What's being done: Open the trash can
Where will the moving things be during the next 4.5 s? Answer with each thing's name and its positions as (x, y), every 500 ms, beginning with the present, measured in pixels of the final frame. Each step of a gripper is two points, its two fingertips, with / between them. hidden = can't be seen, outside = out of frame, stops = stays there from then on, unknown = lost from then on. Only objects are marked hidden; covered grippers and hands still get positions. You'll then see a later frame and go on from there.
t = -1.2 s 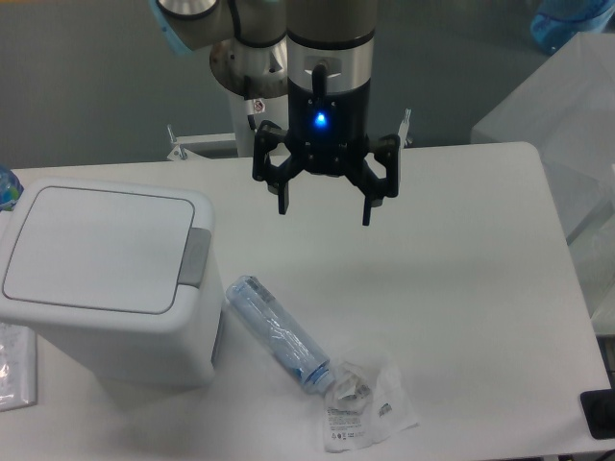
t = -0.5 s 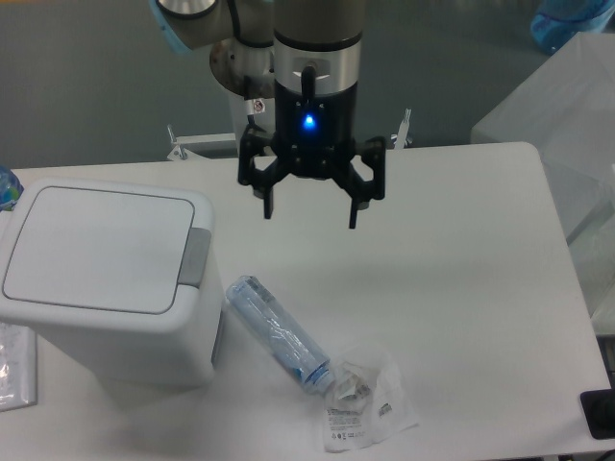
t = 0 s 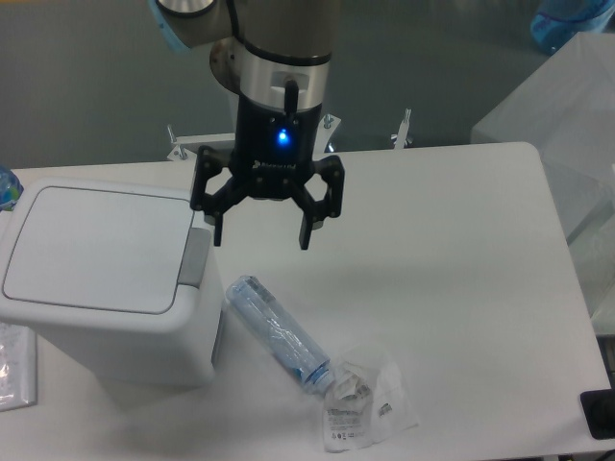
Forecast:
white trash can lid: (99, 250) (99, 250) (99, 250) (99, 250) (99, 250) (99, 250) (99, 250) (95, 244) (53, 222) (21, 208)
gripper: (298, 244)/(218, 242) (283, 251)/(206, 249) (280, 253)/(205, 251) (279, 255)/(206, 253) (279, 258)/(206, 256) (278, 258)/(206, 256) (277, 258)/(206, 256) (277, 259)/(206, 257) (277, 260)/(206, 258) (288, 253)/(209, 248)

